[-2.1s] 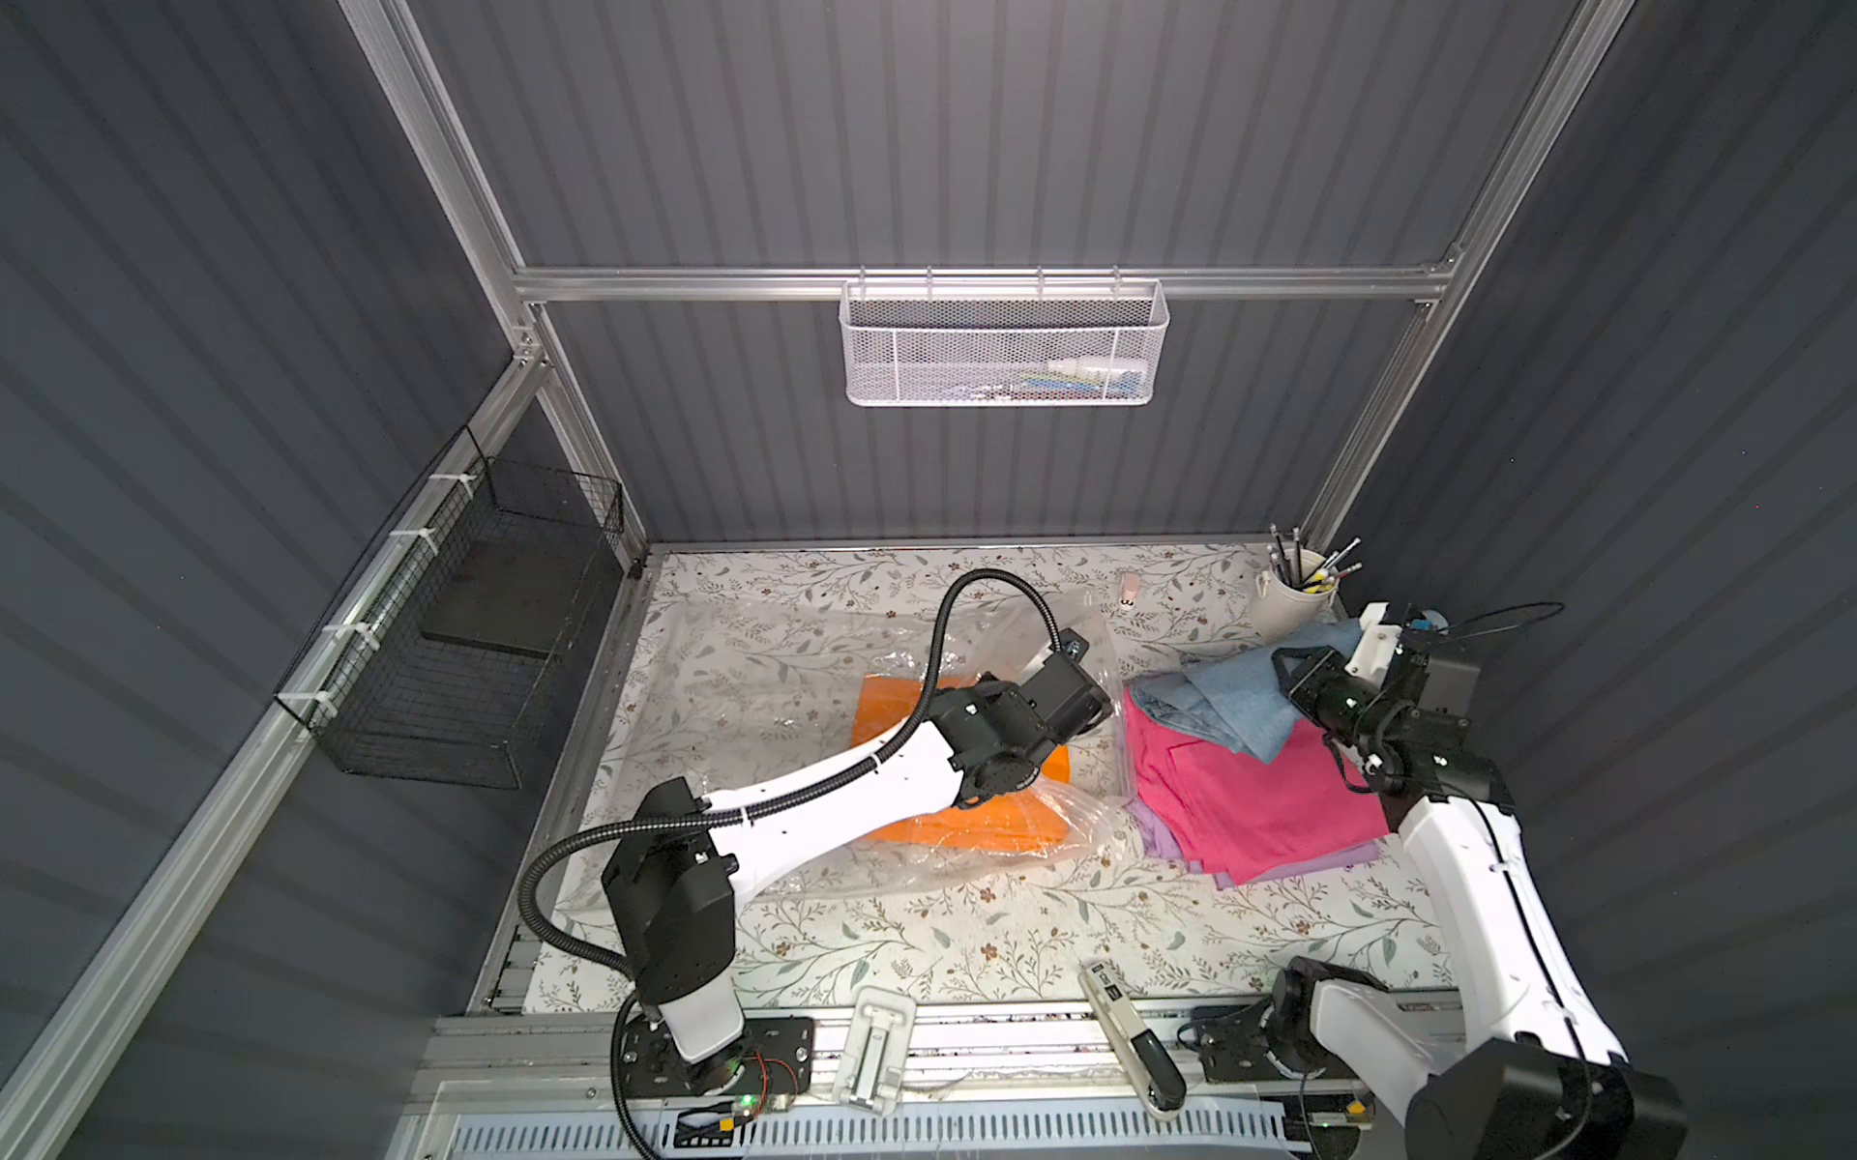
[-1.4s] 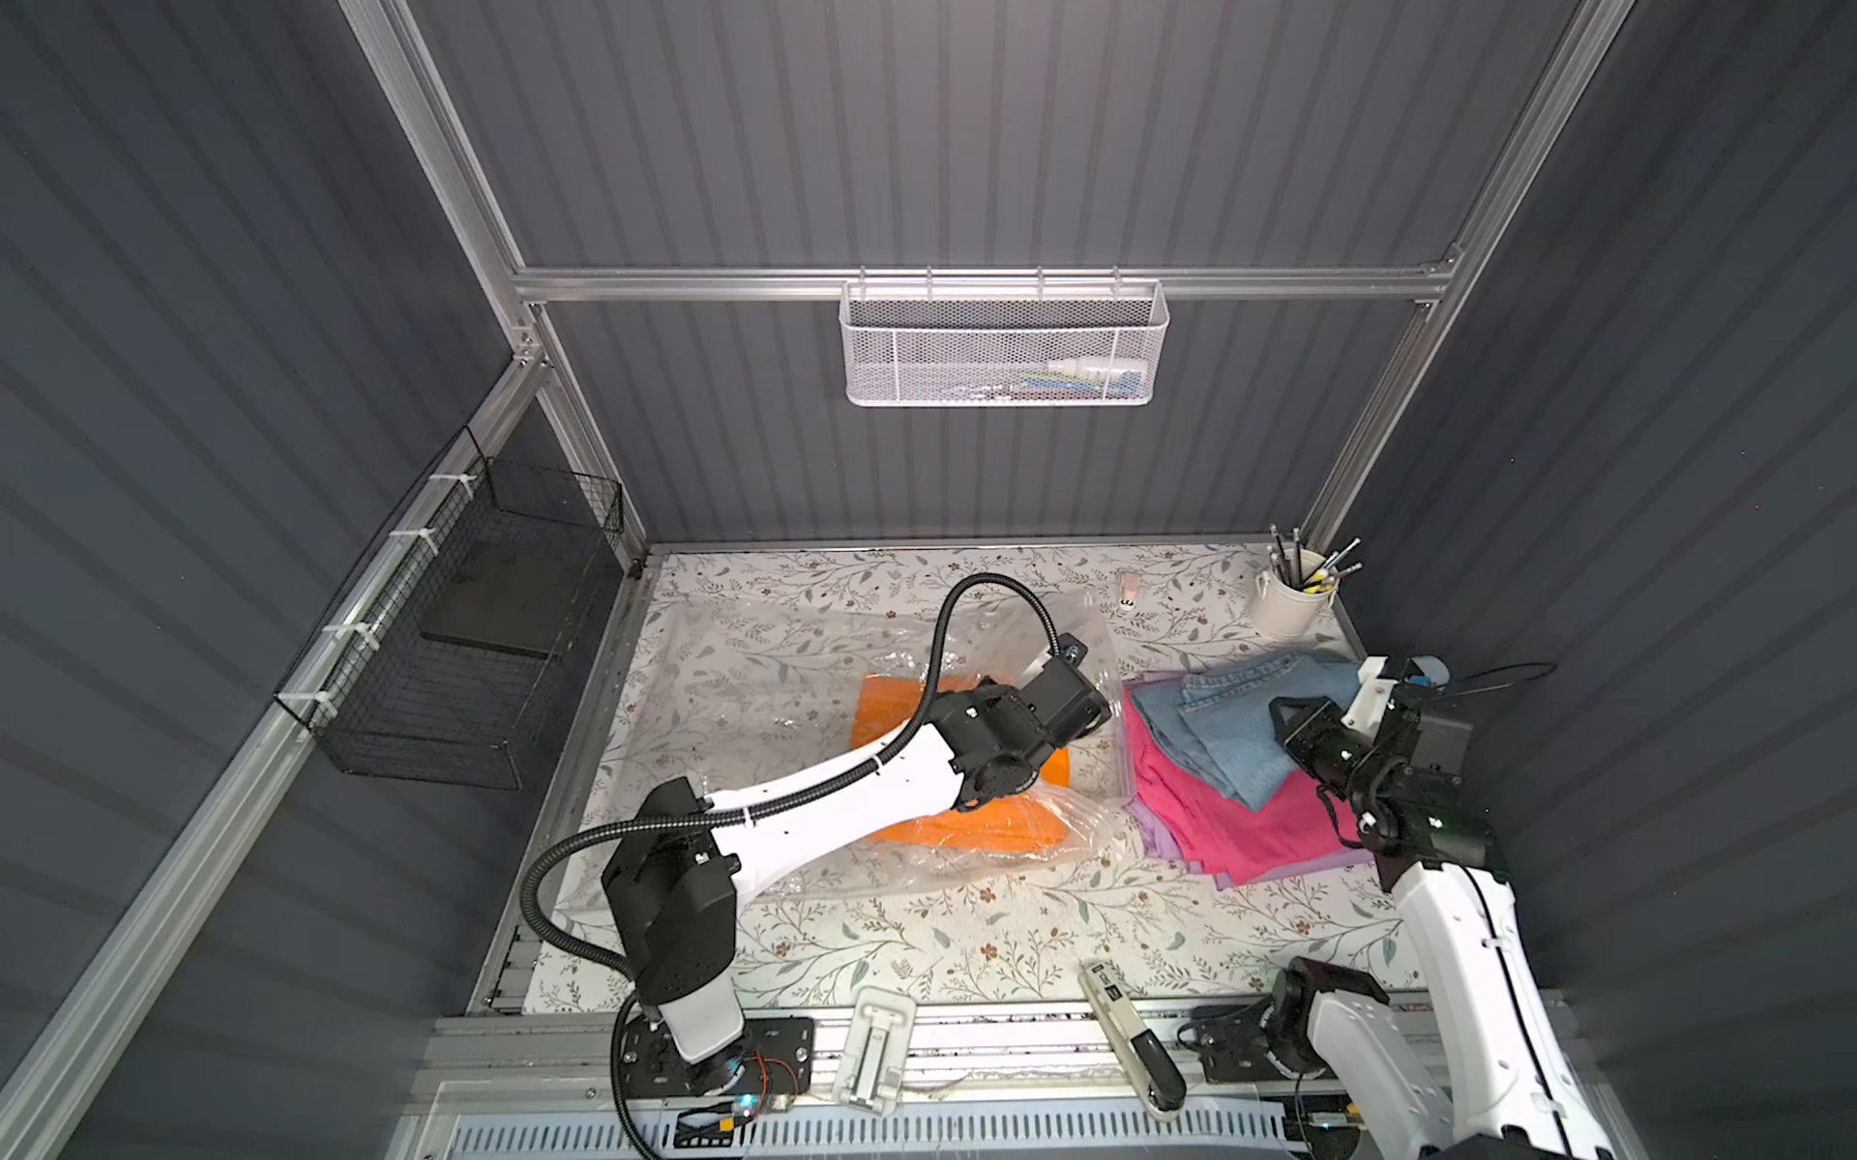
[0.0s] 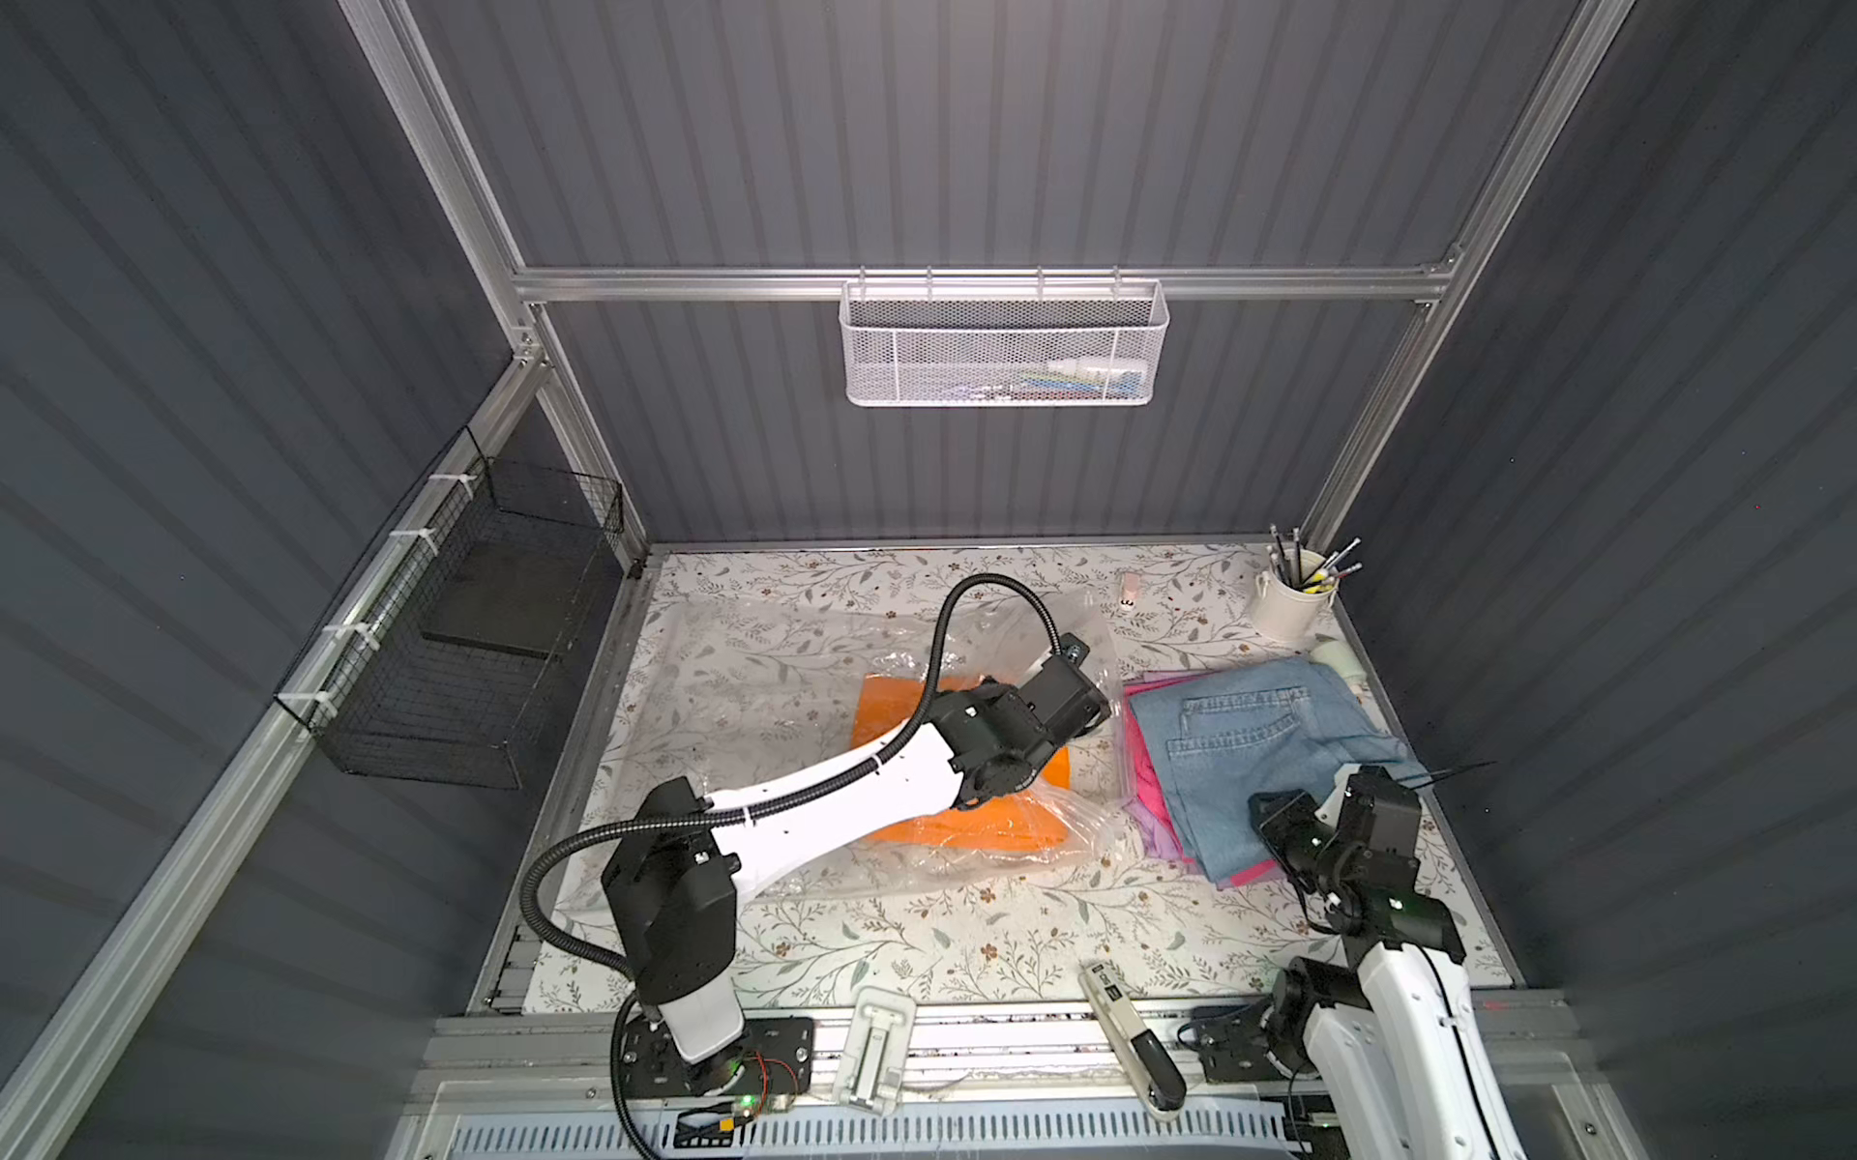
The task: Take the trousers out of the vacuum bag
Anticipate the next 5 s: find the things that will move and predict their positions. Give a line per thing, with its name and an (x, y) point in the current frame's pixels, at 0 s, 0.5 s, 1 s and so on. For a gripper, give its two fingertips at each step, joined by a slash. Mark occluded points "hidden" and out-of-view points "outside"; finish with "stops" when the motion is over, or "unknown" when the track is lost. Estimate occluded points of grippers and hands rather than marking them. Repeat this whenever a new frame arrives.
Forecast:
robot's right gripper: (1253, 796)/(1265, 812) (1247, 806)/(1267, 838) (1248, 809)/(1276, 855) (1257, 795)/(1294, 865) (1277, 766)/(1313, 839) (1249, 764)/(1275, 811) (1220, 759)/(1242, 798) (1117, 701)/(1145, 725) (1064, 715)/(1096, 735) (1036, 740)/(1070, 758) (1031, 746)/(1039, 751)

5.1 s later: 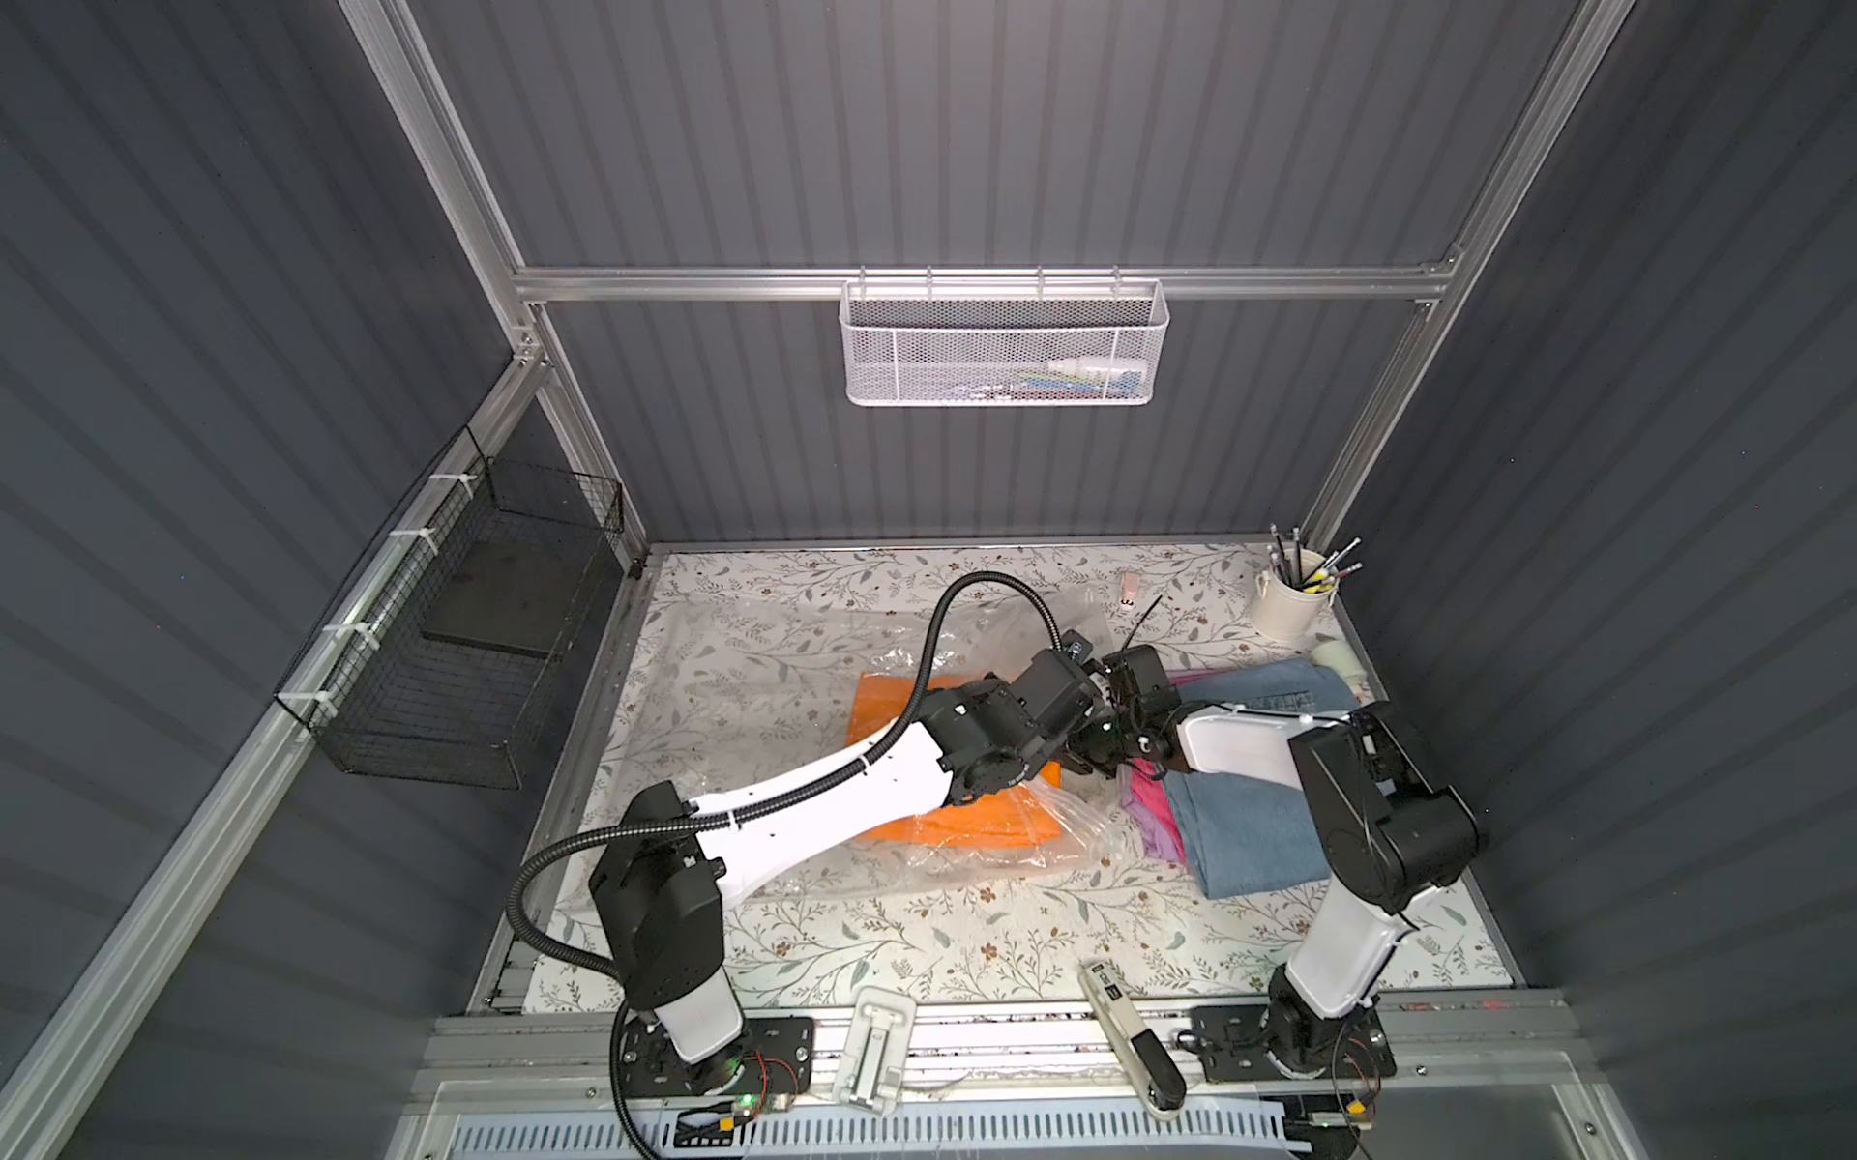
orange trousers: (955, 760) (949, 760) (944, 760) (941, 760) (960, 757) (995, 745) (1036, 728) (1079, 710) (1121, 691) (1164, 667) (1201, 645)
robot's right gripper: (1032, 745)/(1036, 747) (1018, 734)/(1031, 744) (1006, 748)/(1022, 761) (1003, 752)/(1006, 756) (1013, 732)/(1017, 736) (1028, 712)/(1032, 715) (1057, 691)/(1061, 695) (1090, 677)/(1094, 680) (1129, 661)/(1132, 665) (1180, 633)/(1182, 637) (1225, 610)/(1229, 615)

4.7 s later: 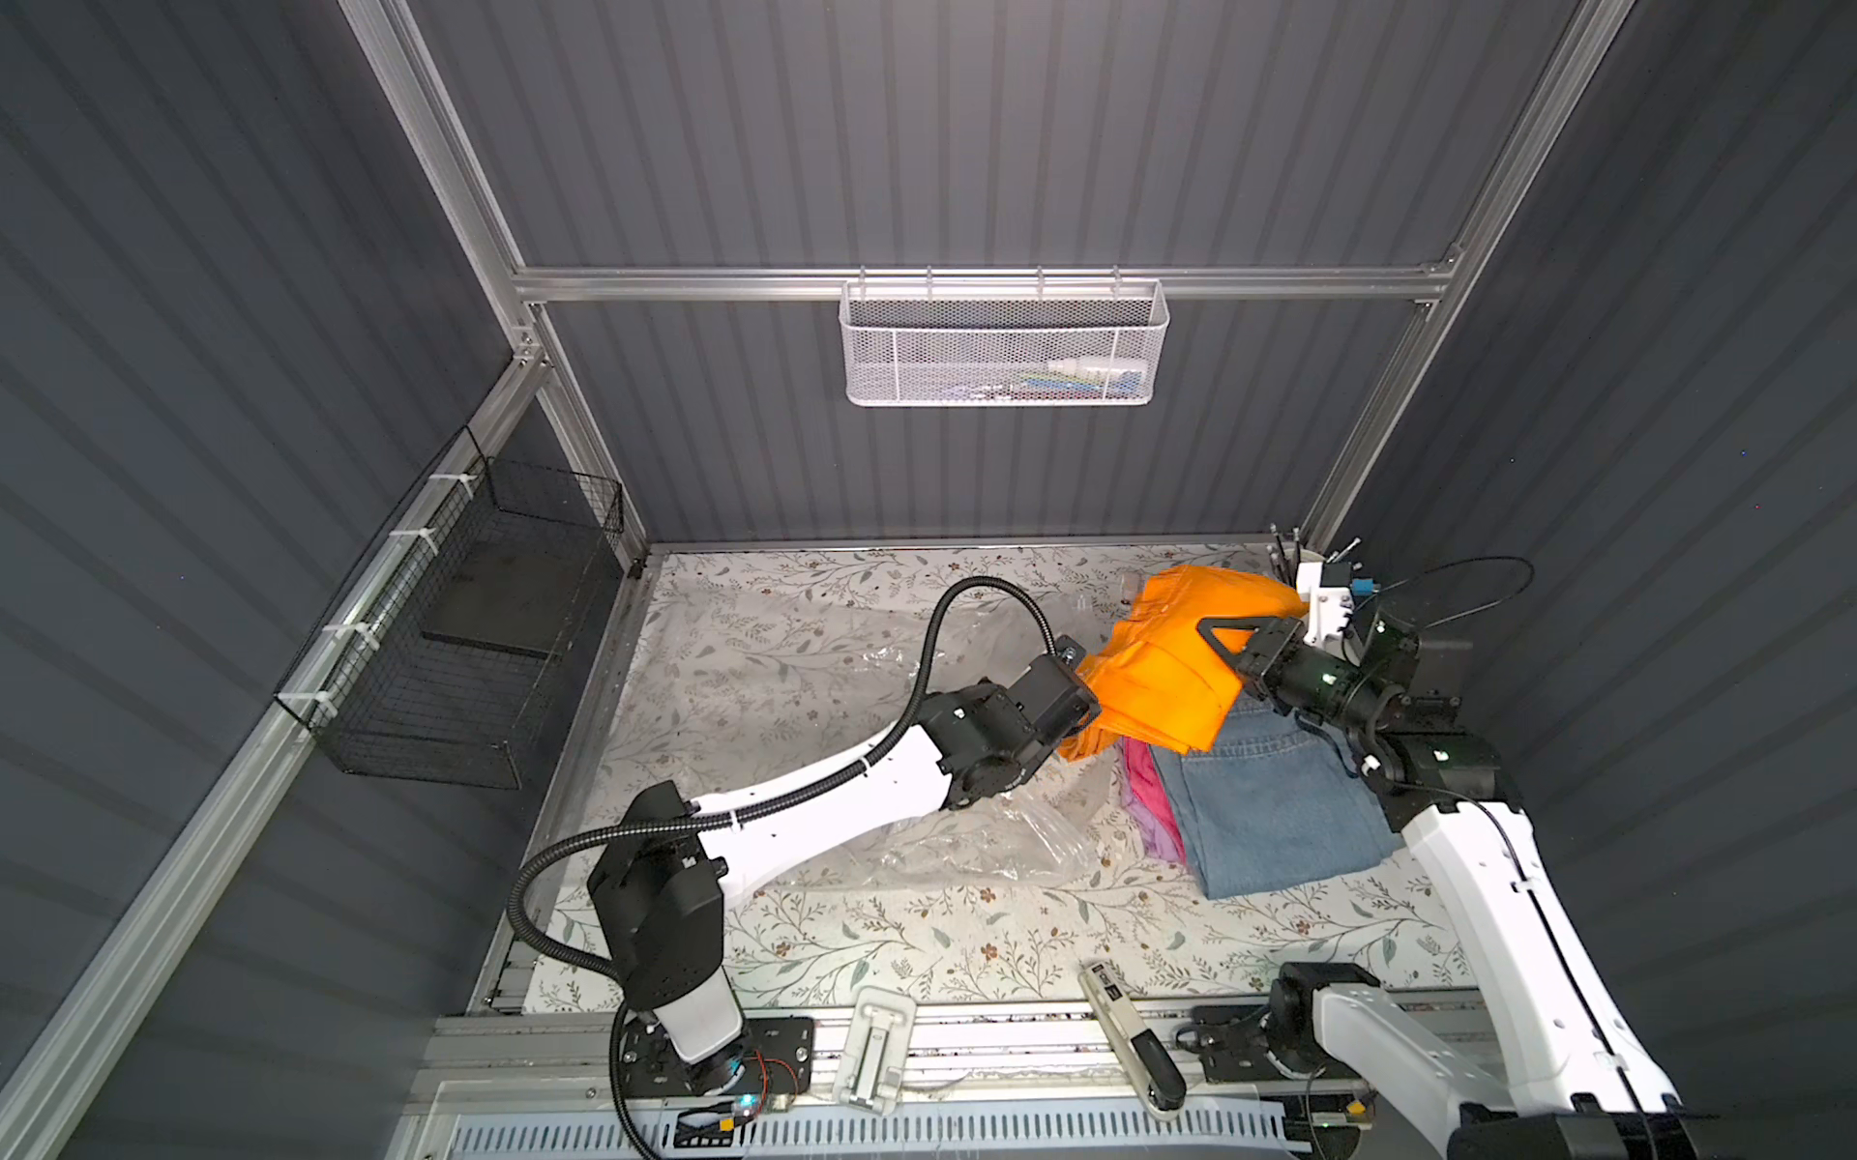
orange trousers: (1178, 658) (1213, 638) (1231, 644) (1246, 653) (1258, 666) (1270, 678) (1264, 709) (1258, 737) (1258, 751) (1262, 762) (1268, 771)
robot's right gripper: (1198, 626)/(1201, 631) (1239, 605)/(1244, 611) (1275, 606)/(1280, 613) (1287, 614)/(1292, 620) (1302, 615)/(1307, 622) (1308, 642)/(1313, 649) (1305, 691)/(1309, 698) (1300, 730)/(1305, 738) (1297, 764)/(1302, 772) (1295, 795)/(1300, 803) (1280, 810)/(1300, 842)

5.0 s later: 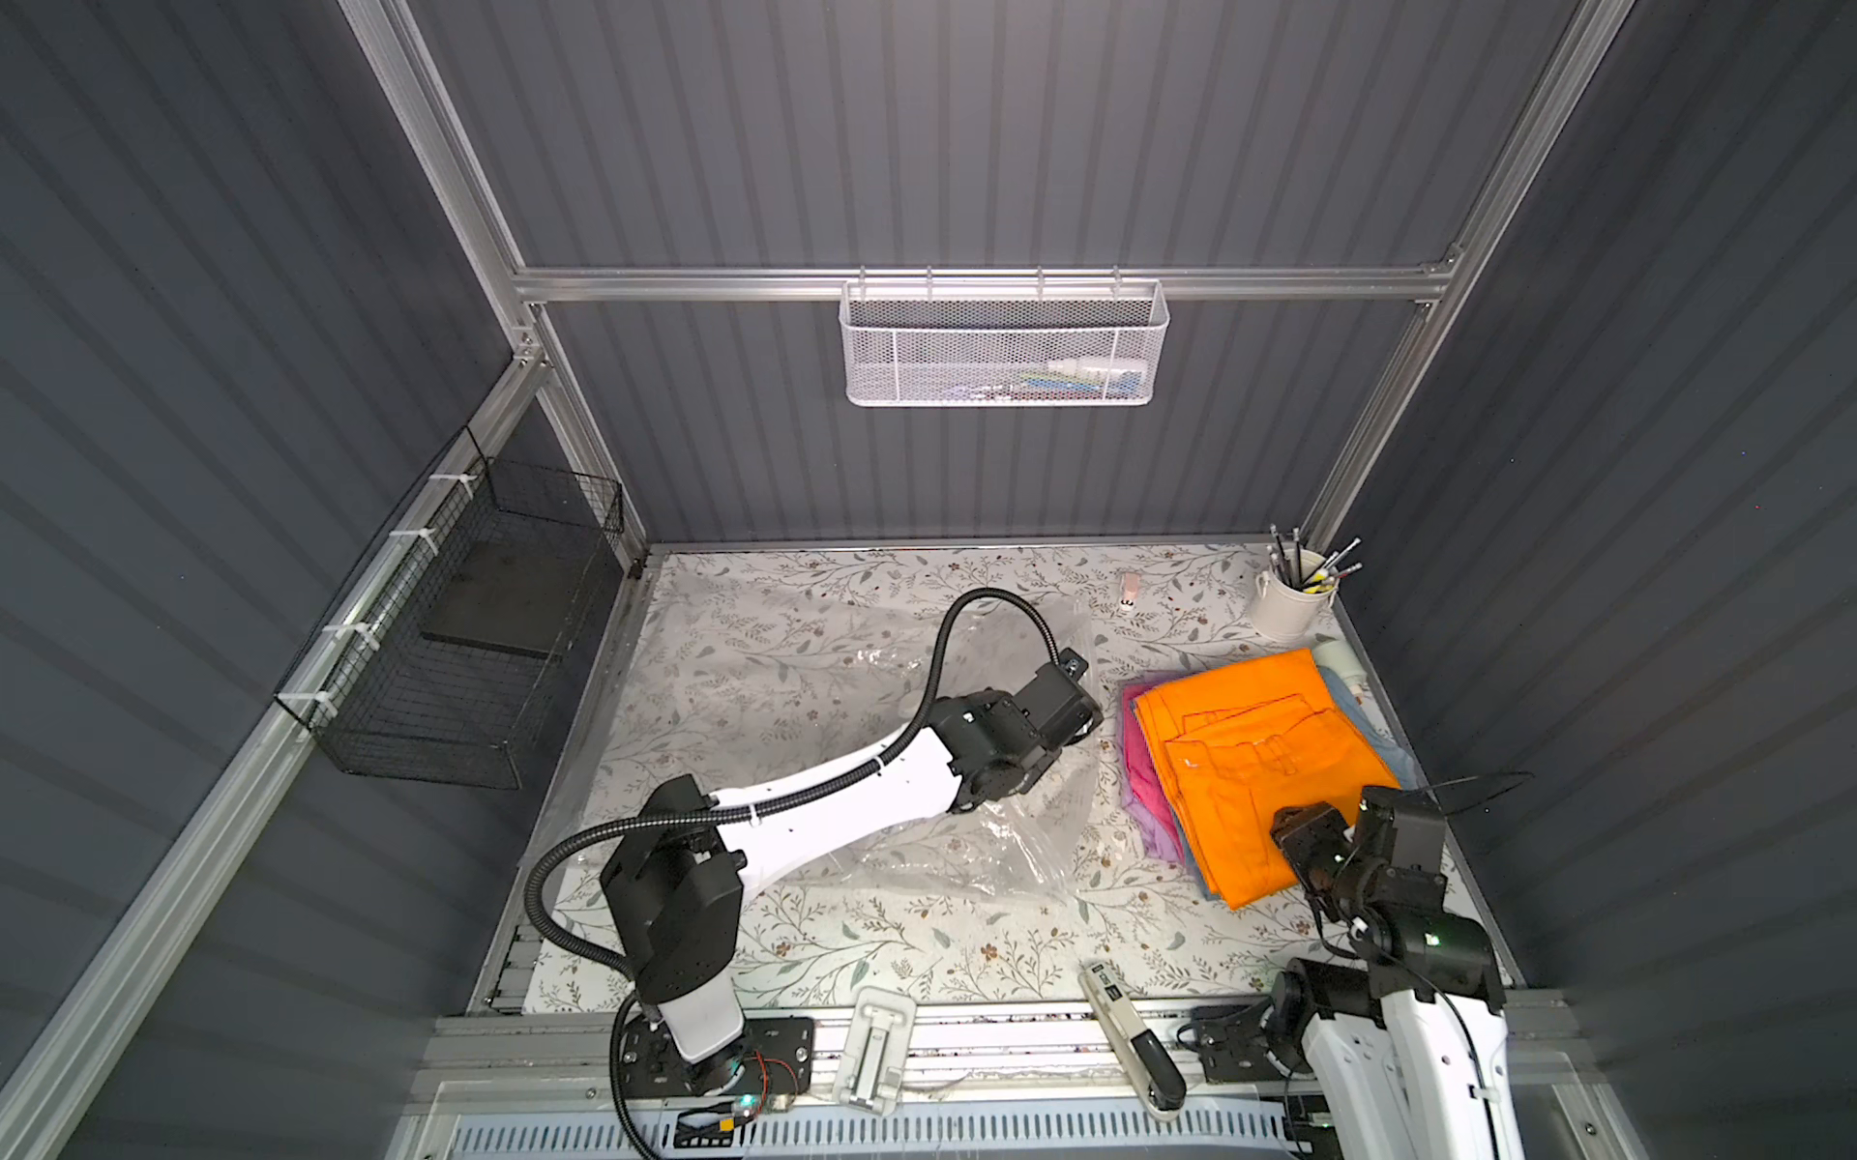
robot's left gripper: (1010, 722)/(1011, 723) (1012, 726)/(1013, 726) (1015, 729)/(1016, 730) (1022, 735)/(1023, 736) (1050, 744)/(1071, 760) (1042, 724)/(1093, 760) (1031, 719)/(1071, 744) (1031, 805)/(1059, 824) (1050, 848)/(1075, 868) (1059, 841)/(1084, 861) (1066, 838)/(1092, 858)
robot's right gripper: (1280, 810)/(1300, 842) (1276, 786)/(1317, 856) (1297, 783)/(1339, 861) (1284, 750)/(1323, 819) (1237, 745)/(1272, 797) (1234, 744)/(1269, 788) (1171, 678)/(1206, 701) (1074, 685)/(1108, 706) (1063, 690)/(1096, 712) (1052, 662)/(1086, 680) (1050, 672)/(1086, 687)

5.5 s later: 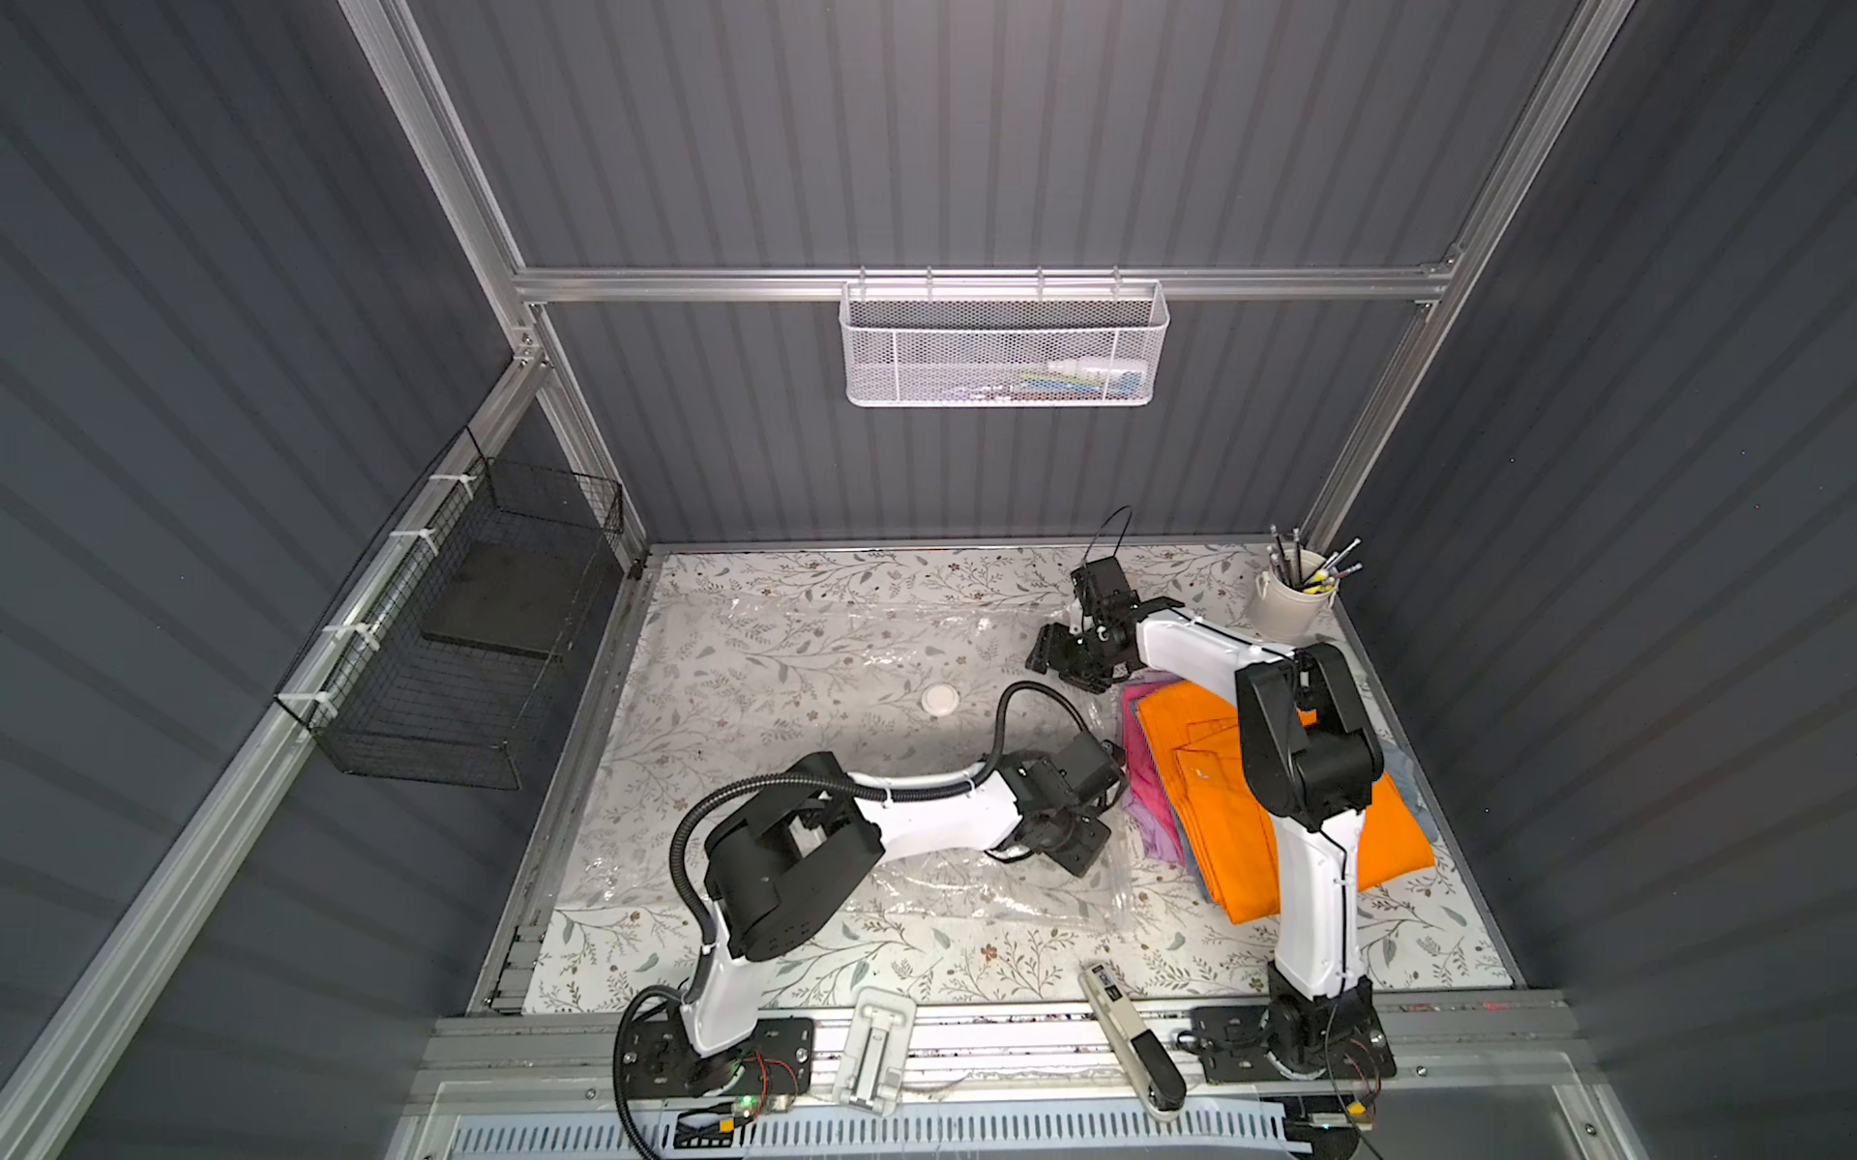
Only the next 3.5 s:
robot's left gripper: (1072, 834)/(1098, 854) (1075, 821)/(1102, 841) (1025, 702)/(1075, 735) (789, 641)/(857, 650) (709, 682)/(773, 679) (712, 707)/(777, 702) stops
robot's right gripper: (1028, 659)/(1063, 672) (1022, 644)/(1056, 657) (1085, 562)/(1122, 571) (1224, 633)/(1282, 651) (1247, 678)/(1311, 701) (1241, 694)/(1306, 715) (1228, 672)/(1299, 686) (1231, 665)/(1303, 678)

